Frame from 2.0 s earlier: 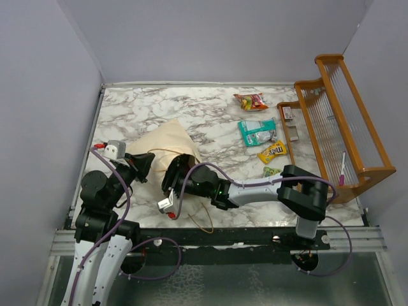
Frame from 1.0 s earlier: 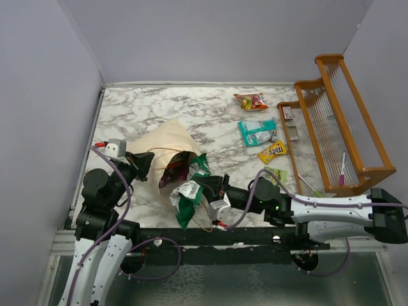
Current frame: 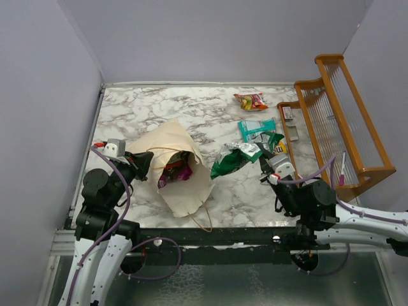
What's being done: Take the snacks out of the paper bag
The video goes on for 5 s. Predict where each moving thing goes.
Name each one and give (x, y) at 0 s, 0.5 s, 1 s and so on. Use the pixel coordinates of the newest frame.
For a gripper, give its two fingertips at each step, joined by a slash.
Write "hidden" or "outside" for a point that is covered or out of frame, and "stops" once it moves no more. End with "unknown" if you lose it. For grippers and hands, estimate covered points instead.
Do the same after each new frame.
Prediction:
green chip bag: (244, 156) (236, 145) (214, 124) (194, 107) (209, 107) (219, 107) stops
robot's right gripper: (256, 143)/(256, 143) (259, 138)/(259, 138) (245, 108)/(245, 108) (205, 97)/(205, 97) (217, 91)/(217, 91) (228, 104)/(240, 104) (236, 133)/(253, 130) (234, 163)/(248, 158) (209, 191)/(216, 172) (190, 223)/(188, 202) (178, 187)/(180, 169)

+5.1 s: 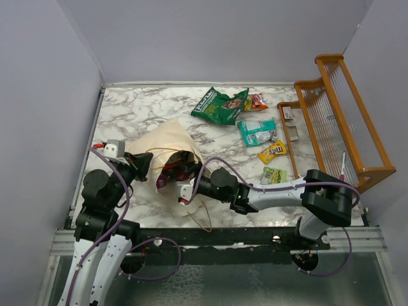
red Doritos bag: (174, 166) hidden hidden hidden hidden hidden hidden (174, 164) (182, 164) (198, 160) (213, 156)
robot's right gripper: (176, 180)/(178, 165) (164, 164)/(164, 157) (168, 165)/(168, 157) (168, 171)/(168, 159) (168, 171)/(168, 158) (162, 156)/(162, 150) (163, 157)/(163, 157) (168, 170)/(168, 170) (172, 171)/(172, 171) (178, 172)/(178, 172) (210, 174)/(210, 174)

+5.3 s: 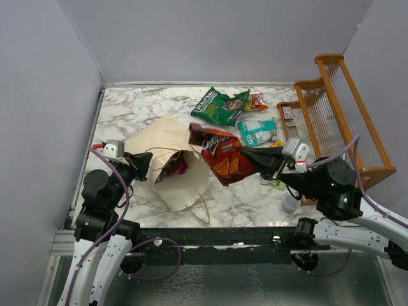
green chip bag: (220, 107) (220, 107) (220, 107) (220, 107) (220, 110) (220, 116) stops
red Doritos bag: (221, 154) (238, 143) (219, 116) (200, 82) (228, 82) (220, 105) stops
robot's right gripper: (238, 146)/(238, 146) (244, 134)/(244, 134) (222, 112)/(222, 112) (206, 73)/(206, 73) (217, 87)/(217, 87) (206, 111)/(214, 107) (219, 142)/(234, 135) (227, 148)/(242, 141) (212, 186)/(217, 166) (192, 195)/(193, 174) (173, 179)/(170, 169)

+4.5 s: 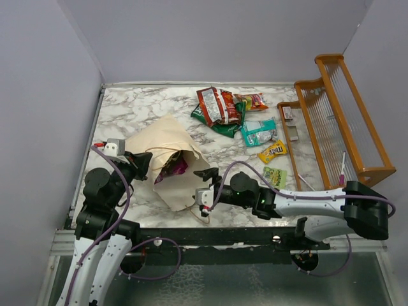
brown Kettle chip bag: (171, 161) (171, 161) (171, 161) (171, 161) (170, 162) (175, 172) (179, 181) (188, 186) (212, 176) (227, 155) (226, 124)
robot's right gripper: (192, 195)/(193, 174) (173, 179)/(170, 169) (175, 164)/(171, 155) (175, 167)/(171, 157) (166, 159)/(164, 155) (173, 164)/(173, 164) (180, 181)/(180, 181) (188, 181)/(188, 181) (227, 174)/(227, 174) (259, 128)/(259, 128) (240, 104)/(240, 104)

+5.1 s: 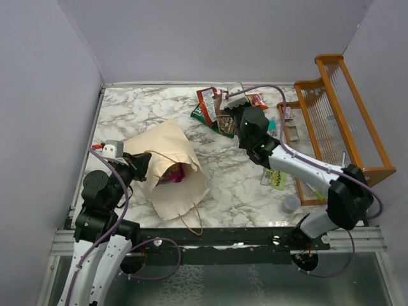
brown Kettle chip bag: (226, 115) (228, 102) (224, 103) (223, 107) (223, 110) stops
robot's left gripper: (150, 152)/(150, 152) (150, 152)/(150, 152) (150, 152)/(150, 152) (150, 152)/(150, 152) (150, 152)/(150, 152) (150, 152)/(150, 152) (141, 151)/(141, 151) stops
robot's right gripper: (241, 96)/(241, 96) (236, 69)/(236, 69) (208, 119)/(208, 119) (205, 124)/(214, 114) (217, 154)/(235, 142) (220, 160)/(234, 144) (215, 177)/(223, 156) (186, 216)/(188, 189) (168, 214)/(168, 192) (166, 197)/(166, 179) (164, 187)/(164, 171)

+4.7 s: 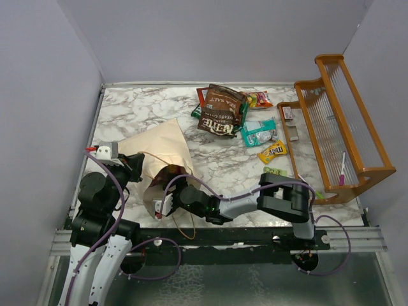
beige paper bag: (163, 169) (163, 169) (161, 170) (157, 168) (155, 164) (155, 161) (157, 157) (160, 136) (161, 124) (147, 123) (136, 124)
purple snack bag: (167, 175) (167, 176) (166, 178) (166, 190) (171, 195) (195, 174) (231, 144) (238, 149) (240, 151) stops
robot's left gripper: (142, 153)/(142, 153) (143, 153)/(143, 153) (143, 153)/(143, 153) (142, 153)/(142, 153) (142, 153)/(142, 153) (142, 153)/(142, 153) (142, 149)/(142, 149) (144, 84)/(144, 84) (132, 78)/(132, 78) (104, 112)/(105, 111) (87, 122)/(107, 111)
robot's right gripper: (166, 191)/(166, 175) (161, 184)/(161, 172) (164, 175)/(164, 175) (171, 191)/(171, 191) (185, 191)/(185, 191) (208, 167)/(208, 167) (244, 148)/(244, 148) (248, 151)/(248, 151) (251, 152)/(251, 152) (250, 153)/(250, 153) (239, 158)/(239, 158)

